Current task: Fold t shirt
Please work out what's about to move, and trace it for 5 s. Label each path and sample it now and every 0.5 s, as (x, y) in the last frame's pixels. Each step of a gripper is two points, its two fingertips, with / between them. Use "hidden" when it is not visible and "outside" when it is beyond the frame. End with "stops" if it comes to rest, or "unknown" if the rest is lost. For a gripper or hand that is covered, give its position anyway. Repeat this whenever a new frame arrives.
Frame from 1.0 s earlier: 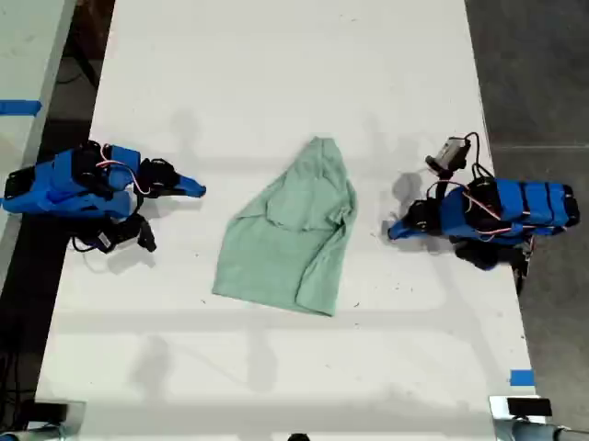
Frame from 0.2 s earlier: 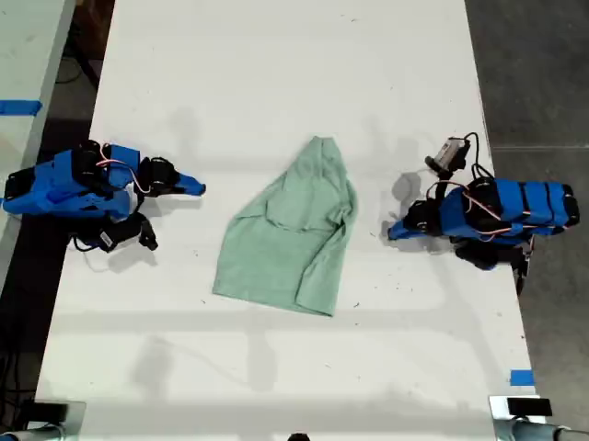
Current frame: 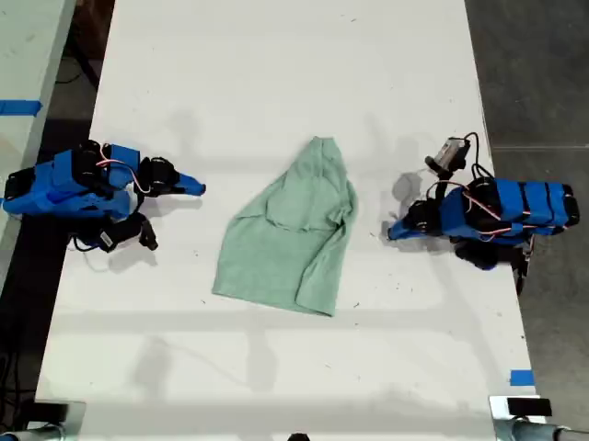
robot's left gripper: (205, 192)/(205, 192) (206, 197)/(206, 197) (206, 199)/(206, 199) (206, 199)/(206, 199) (229, 226)/(238, 226) (230, 248)/(232, 248) (277, 249)/(277, 249) (288, 248)/(291, 249) (198, 185)/(198, 185) (203, 202)/(203, 201) (204, 198)/(208, 195)

